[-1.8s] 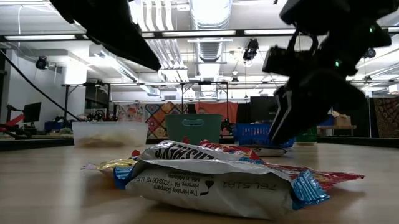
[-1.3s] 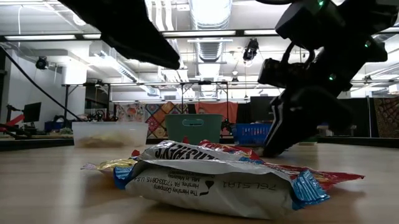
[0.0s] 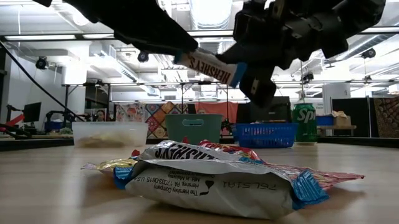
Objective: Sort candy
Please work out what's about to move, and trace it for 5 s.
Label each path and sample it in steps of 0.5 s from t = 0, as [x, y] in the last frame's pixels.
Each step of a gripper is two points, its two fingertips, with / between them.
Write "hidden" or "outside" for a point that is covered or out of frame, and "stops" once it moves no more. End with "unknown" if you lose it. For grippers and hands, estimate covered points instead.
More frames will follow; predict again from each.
white Hershey's bar: [210, 67] [202, 75] [201, 83] [202, 84] [204, 86] [205, 86] hidden hidden hidden hidden hidden
robot's left gripper: [198, 54]/[195, 48] [190, 63]/[190, 63] [189, 73]/[189, 73] [195, 62]/[196, 62] [185, 51]/[186, 45] [143, 54]/[143, 50] [127, 68]/[125, 65] [122, 76]/[121, 73] [128, 75]/[127, 71] [137, 99]/[135, 95] [158, 132]/[157, 132]
robot's right gripper: [219, 65]/[219, 65] [214, 51]/[213, 62] [210, 65]/[208, 80] [211, 76]/[211, 78] [210, 77]/[210, 77] [212, 83]/[212, 83] [208, 99]/[208, 99] [198, 114]/[200, 113] [202, 89]/[205, 91] [219, 54]/[219, 62] [261, 59]/[259, 70]

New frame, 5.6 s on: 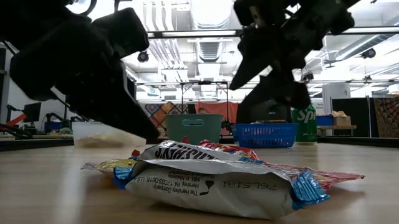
red candy packet: [161, 151] [161, 150] [162, 149] [162, 150] [161, 146] [184, 122] [211, 101] [229, 111] [247, 120] [251, 122] [251, 123]
robot's left gripper: [157, 135]/[156, 137] [139, 143]/[136, 146] [132, 159]/[130, 161] [131, 160]/[130, 161] [131, 160]/[130, 161] [129, 150]/[127, 150] [128, 99]/[126, 95] [139, 72]/[139, 68] [139, 72]/[139, 69] [139, 72]/[139, 68] [146, 86]/[144, 78]
robot's right gripper: [235, 89]/[243, 104] [202, 124]/[212, 136] [183, 130]/[195, 142] [182, 148]/[194, 158] [171, 139]/[176, 144] [178, 124]/[178, 125] [227, 84]/[227, 84] [258, 99]/[258, 99] [252, 106]/[255, 106] [248, 98]/[257, 100] [245, 62]/[251, 69]

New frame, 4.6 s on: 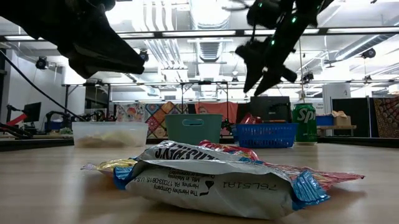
yellow candy packet: [122, 167] [122, 167] [122, 167] [125, 154] [130, 137] [134, 121] [113, 104] [96, 94] [96, 112] [87, 125] [87, 125]
red candy packet: [226, 154] [226, 154] [226, 154] [229, 154] [233, 154] [237, 155] stops
white Hershey's bar: [195, 159] [195, 159] [195, 159] [196, 162] [197, 165] [198, 168] stops
robot's left gripper: [142, 69]/[142, 65] [142, 92]/[136, 84] [135, 142]/[123, 140] [129, 166]/[120, 166] [122, 172]/[121, 173] [115, 123]/[115, 123] [106, 66]/[106, 66] [84, 91]/[84, 91] [89, 105]/[89, 106] [105, 105]/[105, 109] [115, 100]/[116, 105]
robot's right gripper: [246, 91]/[255, 94] [246, 57]/[252, 64] [260, 38]/[261, 50] [266, 59]/[266, 69] [264, 74]/[264, 82] [257, 74]/[257, 81] [251, 72]/[253, 79] [250, 72]/[252, 79] [250, 72]/[252, 79] [250, 72]/[252, 79] [253, 76]/[255, 82]

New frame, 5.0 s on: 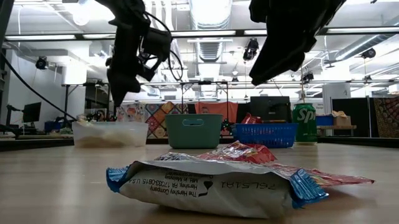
robot's left gripper: [115, 100]/[116, 105] [100, 97]/[102, 100] [136, 34]/[139, 27] [130, 33]/[129, 27] [123, 47]/[123, 44] [129, 48]/[130, 47] [133, 60]/[134, 60] [137, 61]/[138, 60] [140, 53]/[142, 51] stops
robot's right gripper: [253, 76]/[255, 82] [266, 75]/[266, 83] [234, 53]/[241, 62] [227, 35]/[232, 46] [236, 44]/[243, 53] [230, 56]/[236, 67] [258, 30]/[265, 51] [379, 55]/[393, 70] outside outside [340, 112]/[345, 114]

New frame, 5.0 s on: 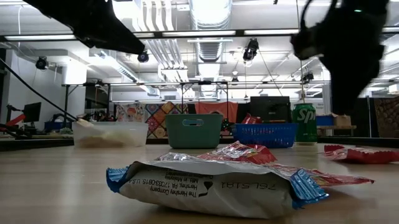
red candy packet: [363, 154] [363, 154] [363, 154] [363, 154] [353, 146] [313, 108] [266, 91] [269, 109] [268, 115] [268, 121] [268, 124]
robot's left gripper: [142, 51]/[143, 48] [143, 42]/[141, 39] [144, 38]/[143, 37] [137, 51]/[137, 50] [136, 54]/[136, 53] [137, 54]/[137, 53] [139, 50]/[139, 49] [141, 50]/[141, 48] [146, 42]/[147, 40] [156, 39]/[158, 32] [167, 64]/[167, 49]
robot's right gripper: [340, 112]/[345, 114] [294, 78]/[298, 88] [369, 116]/[378, 121] [361, 144]/[375, 146] [353, 156]/[357, 156] [314, 109]/[314, 109] [268, 88]/[269, 88] [276, 106]/[277, 106] [264, 102]/[269, 102] [277, 65]/[278, 69] [350, 49]/[343, 60]

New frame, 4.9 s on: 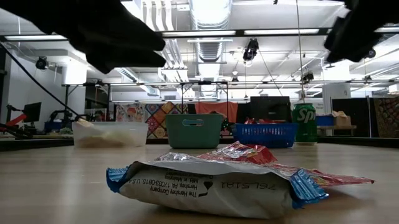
red candy packet: [237, 155] [237, 155] [233, 158] [222, 142] [232, 88] [255, 45] [257, 38] [256, 58] [256, 82] [256, 107] [249, 117]
white Hershey's bar: [216, 187] [216, 187] [207, 187] stops
white Hershey's bar: [198, 168] [198, 168] [183, 167] [166, 169] [160, 170] stops
robot's left gripper: [163, 61]/[163, 47] [212, 104]/[222, 98] [200, 159]/[206, 160] [201, 156]/[201, 156] [211, 78]/[211, 78] [244, 22]/[244, 22] [246, 18]/[246, 18] [236, 17]/[242, 14] [196, 6]/outside [153, 28]/[157, 20] [148, 39]/[152, 31]
robot's right gripper: [332, 47]/[327, 57] [370, 82]/[360, 90] [361, 98]/[353, 104] [326, 86]/[322, 91] [278, 46]/[280, 55] [268, 35]/[269, 57] [260, 37]/[260, 38] [259, 33]/[259, 33] [259, 75]/[259, 75] [254, 101]/[254, 101] [248, 109]/[250, 109]

